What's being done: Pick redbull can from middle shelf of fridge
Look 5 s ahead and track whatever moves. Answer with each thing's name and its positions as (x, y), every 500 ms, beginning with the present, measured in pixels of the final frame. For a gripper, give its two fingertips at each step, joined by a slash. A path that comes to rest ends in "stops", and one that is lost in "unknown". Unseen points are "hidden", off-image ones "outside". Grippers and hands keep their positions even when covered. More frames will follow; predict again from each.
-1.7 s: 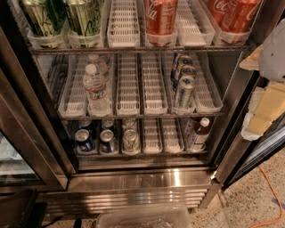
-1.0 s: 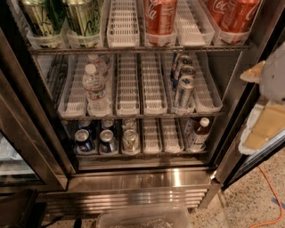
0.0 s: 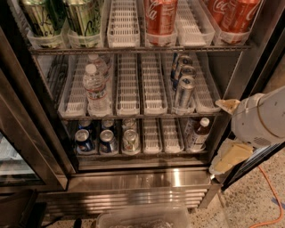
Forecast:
robot gripper: (212, 172)/(216, 103) (195, 175)/(208, 108) (178, 177)/(199, 114) (167, 158)/(199, 102) (168, 148)/(204, 96) (171, 143)/(210, 95) (179, 135)/(226, 96) (179, 128)/(231, 95) (170, 126)/(224, 94) (166, 126)/(220, 96) (159, 123)/(215, 96)

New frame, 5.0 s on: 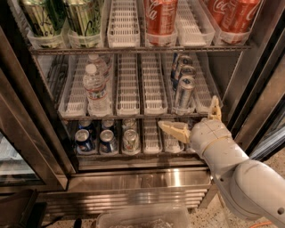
robot gripper: (159, 123)/(215, 96) (154, 120)/(210, 96) (155, 116)/(206, 93) (159, 109)/(203, 90) (163, 102)/(203, 87) (167, 98)/(203, 87) (171, 96)/(201, 88) (173, 94)/(198, 89) (173, 94)/(197, 90) (173, 94)/(196, 90) (171, 92)/(194, 88)

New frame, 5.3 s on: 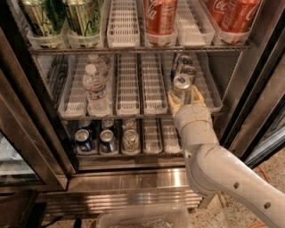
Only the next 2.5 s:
silver and blue Red Bull can: (182, 91) (182, 90) (183, 90) (189, 103) (201, 115) (204, 122)
silver and blue Red Bull can: (184, 83) (185, 84) (185, 85) (187, 90) (187, 92) (188, 93)
silver and blue Red Bull can: (182, 73) (182, 75) (182, 76) (183, 79) stops
robot gripper: (170, 91)/(193, 86) (171, 92)/(194, 86) (171, 93)/(195, 86) (177, 109)/(202, 99) (189, 121)/(214, 111) (192, 130)/(217, 118)

